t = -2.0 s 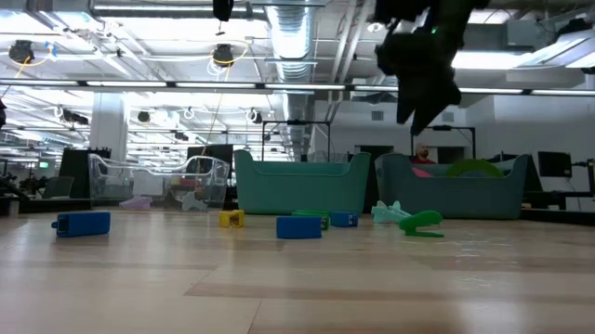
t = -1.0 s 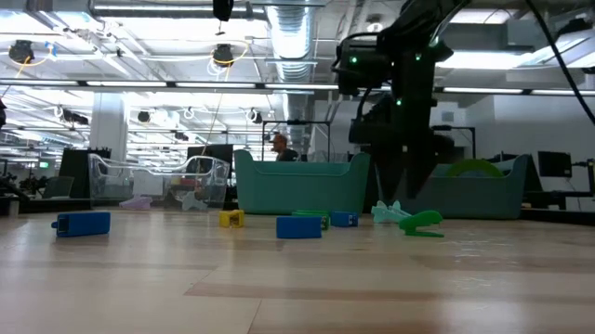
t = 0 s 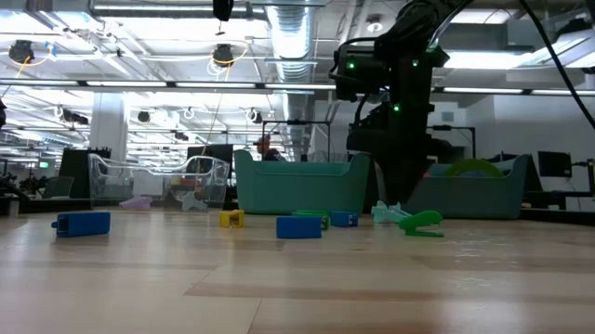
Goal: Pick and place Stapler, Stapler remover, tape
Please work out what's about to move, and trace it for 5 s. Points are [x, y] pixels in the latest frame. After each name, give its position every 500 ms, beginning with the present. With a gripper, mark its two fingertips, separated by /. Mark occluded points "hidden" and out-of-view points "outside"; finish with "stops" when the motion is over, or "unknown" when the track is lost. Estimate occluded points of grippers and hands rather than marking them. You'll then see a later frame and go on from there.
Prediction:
mint staple remover: [390, 212] [390, 212] [390, 212] [390, 212] [389, 208] [384, 189] [380, 169] [376, 153] hidden hidden hidden
robot's right gripper: [391, 206]/[398, 205] [389, 206]/[395, 205] [386, 206]/[395, 205] [387, 206]/[395, 206] [388, 207]/[394, 207] [391, 207]/[391, 207] [390, 200]/[390, 200] [369, 123]/[369, 123] [340, 18]/[340, 18] outside outside

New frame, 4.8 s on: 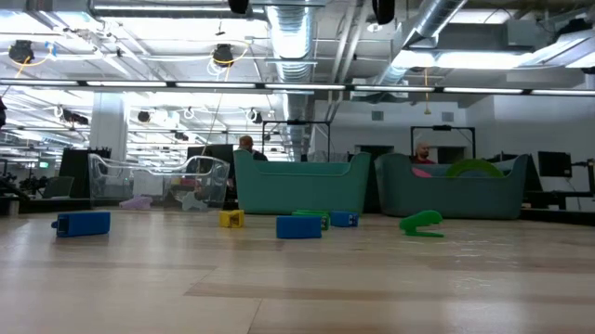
robot's left gripper: outside outside outside outside outside outside outside outside outside [281, 14]/[281, 14] [245, 69]/[245, 69]

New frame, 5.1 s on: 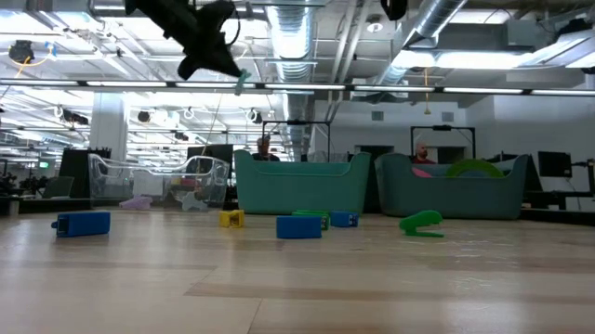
mint staple remover: [242, 82] [210, 114] [183, 152] [179, 171] [172, 196] stops
robot's left gripper: [240, 75]/[240, 75] [211, 103]/[211, 103] [185, 146]/[185, 146] [184, 148]/[185, 148] [181, 149]/[189, 147] [203, 103]/[210, 96] [224, 60]/[227, 47] [237, 15]/outside [237, 16]/outside [237, 17]/outside [237, 21]/outside
robot's right gripper: outside outside outside outside outside outside outside outside/[394, 22] [431, 46]/[410, 75] [442, 151]/[418, 161] [446, 220]/[423, 218]

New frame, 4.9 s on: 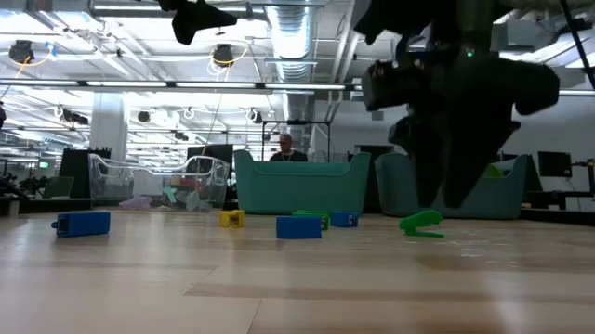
green stapler: [421, 224] [421, 224] [415, 211] [409, 198] [371, 142] [345, 127] [322, 128] [326, 168] hidden hidden hidden
robot's right gripper: [447, 210]/[423, 209] [430, 226]/[417, 222] [421, 225]/[417, 224] [409, 196]/[407, 197] [368, 129]/[369, 133] [341, 117]/[344, 120] [318, 126]/[322, 128] [321, 164]/[325, 166] [320, 164]/[327, 166] [316, 146]/[329, 153] [322, 67]/[327, 80]

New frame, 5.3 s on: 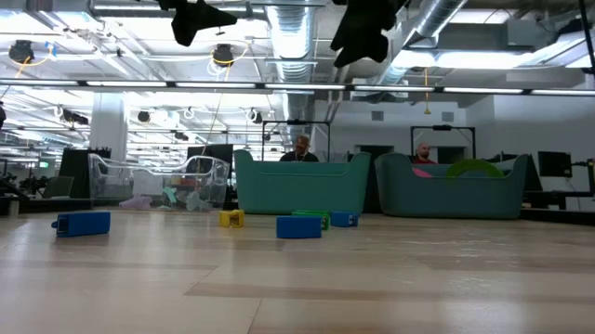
robot's left gripper: [237, 20]/outside [227, 2]/outside [191, 18]/outside [153, 112]/[153, 67] [106, 157]/[123, 125] [70, 191]/[106, 172] [66, 206]/[108, 193] [64, 218]/[105, 210] [76, 216]/[97, 212] [82, 215]/[97, 212] [95, 183]/[111, 176]
robot's right gripper: [332, 49]/[335, 65] [336, 43]/[338, 58] [345, 49]/[345, 62] [349, 51]/[350, 65] stops

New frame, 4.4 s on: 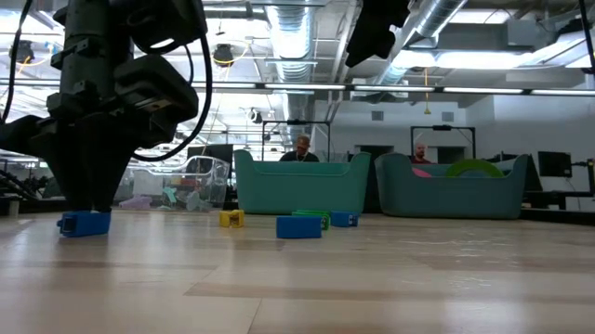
robot's left gripper: [81, 215]/[96, 212] [93, 198]/[108, 192] [118, 110]/[130, 102] [149, 57]/[149, 57] [156, 22]/[156, 22] [151, 4]/[151, 4] [102, 2]/outside [126, 141]/[73, 107] [132, 188]/[75, 173] [127, 205]/[59, 204] [123, 228]/[58, 236]
robot's right gripper: [348, 53]/[347, 65] [348, 53]/[347, 65] [349, 54]/[347, 65] [359, 40]/[356, 50] outside outside stops

